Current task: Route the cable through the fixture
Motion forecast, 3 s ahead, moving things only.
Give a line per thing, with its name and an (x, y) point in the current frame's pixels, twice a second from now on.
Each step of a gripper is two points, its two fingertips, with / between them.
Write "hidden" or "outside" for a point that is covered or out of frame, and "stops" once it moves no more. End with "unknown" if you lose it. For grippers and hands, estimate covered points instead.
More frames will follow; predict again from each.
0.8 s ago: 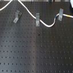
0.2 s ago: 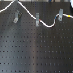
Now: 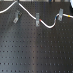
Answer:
white cable with colored bands: (36, 19) (36, 19) (35, 18) (34, 17) (35, 18) (35, 19) (35, 19)
robot gripper: (18, 5)/(17, 3) (18, 9)/(17, 6) (15, 8)/(15, 5) (13, 7)/(12, 5) (13, 8)/(13, 6) (14, 9)/(14, 6) (14, 9)/(13, 6)

